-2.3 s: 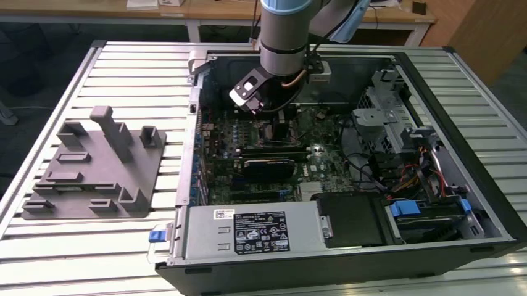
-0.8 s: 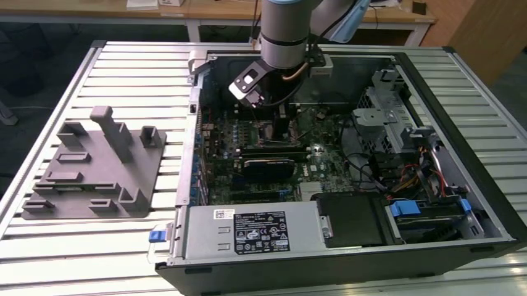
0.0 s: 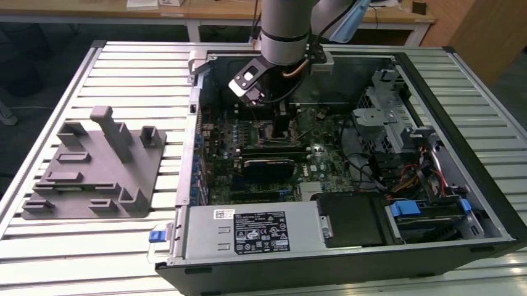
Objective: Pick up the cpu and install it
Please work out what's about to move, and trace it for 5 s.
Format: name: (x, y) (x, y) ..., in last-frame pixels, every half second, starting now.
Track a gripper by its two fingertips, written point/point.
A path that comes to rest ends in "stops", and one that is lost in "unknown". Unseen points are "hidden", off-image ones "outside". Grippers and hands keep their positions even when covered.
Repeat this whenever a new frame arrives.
gripper: (277, 136)/(275, 119) (277, 136)/(275, 119) (277, 134)/(275, 123) (276, 130)/(276, 126) (276, 128)/(276, 128) (276, 128)/(276, 128) (276, 125)/(276, 124) (277, 120)/(277, 120) (278, 116)/(278, 116) (278, 113)/(278, 113) (281, 113)/(281, 112)

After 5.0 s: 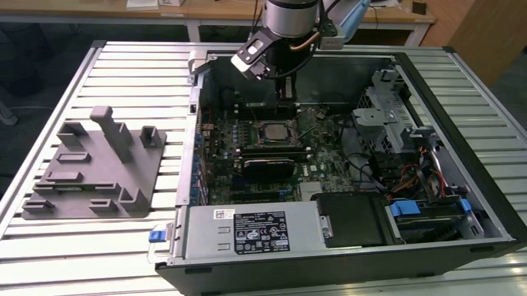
gripper: (281, 113)/(281, 112) (284, 112)/(284, 112) (284, 111)/(284, 111) (284, 111)/(284, 111) (284, 111)/(284, 111) (287, 111)/(287, 111) (297, 111)/(297, 111) (308, 111)/(307, 111) (317, 111)/(317, 111) (321, 111)/(321, 111) (323, 111)/(323, 111)

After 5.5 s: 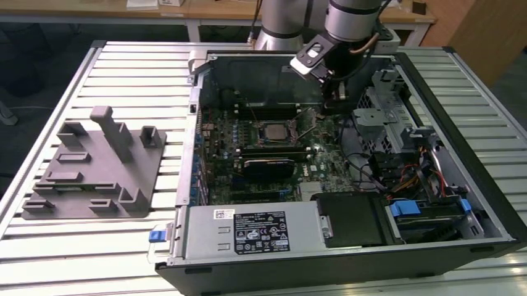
metal CPU socket load plate: (304, 123) (303, 123) (303, 123) (303, 123) (302, 123) (298, 122) (292, 122) (283, 128) (277, 132) stops
gripper: (325, 114)/(325, 113) (324, 117)/(324, 116) (324, 118)/(324, 118) (323, 118)/(323, 118) (318, 118)/(318, 118) (311, 118)/(311, 118) (304, 118)/(304, 118) (298, 118)/(298, 118) (296, 118)/(296, 118) stops

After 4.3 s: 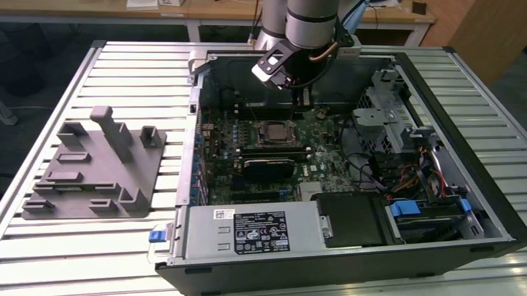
gripper: (296, 118)/(296, 118) (293, 119)/(293, 118) (293, 119)/(293, 119) (289, 120)/(289, 120) (285, 123)/(285, 123) stops

